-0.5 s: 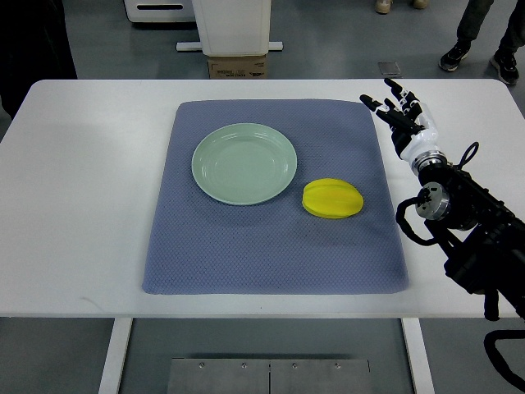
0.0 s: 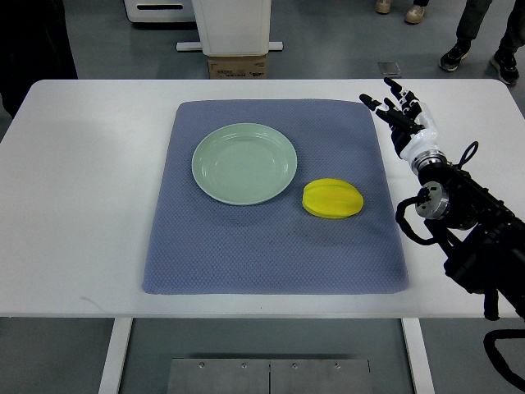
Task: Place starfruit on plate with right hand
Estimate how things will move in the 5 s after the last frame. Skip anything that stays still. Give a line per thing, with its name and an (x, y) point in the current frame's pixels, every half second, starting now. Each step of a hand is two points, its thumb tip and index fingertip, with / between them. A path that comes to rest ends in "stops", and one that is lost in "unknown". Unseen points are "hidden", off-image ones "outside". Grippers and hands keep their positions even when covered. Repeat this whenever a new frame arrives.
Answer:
right robot hand: (361, 96)/(386, 79) (359, 96)/(383, 78) (356, 96)/(380, 77) (355, 95)/(379, 76) (354, 94)/(379, 75) (340, 103)/(362, 75) (317, 133)/(324, 88) (312, 170)/(301, 122) (315, 193)/(297, 147) (318, 215)/(294, 171) (327, 222)/(304, 179)

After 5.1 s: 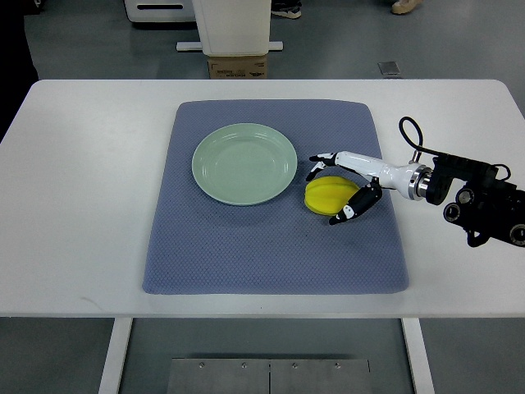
yellow starfruit: (334, 196) (334, 194) (328, 188) (300, 171) (272, 154) (253, 144) (256, 153) (260, 163) (262, 170) stops
right robot hand: (331, 222)/(308, 180) (329, 217)/(310, 178) (321, 208)/(305, 173) (293, 192)/(279, 155) (265, 175)/(253, 137) (246, 165)/(235, 126) (252, 176)/(239, 135) (257, 187)/(243, 144) (266, 186)/(252, 143) (280, 154)/(276, 111) (295, 122)/(300, 79)

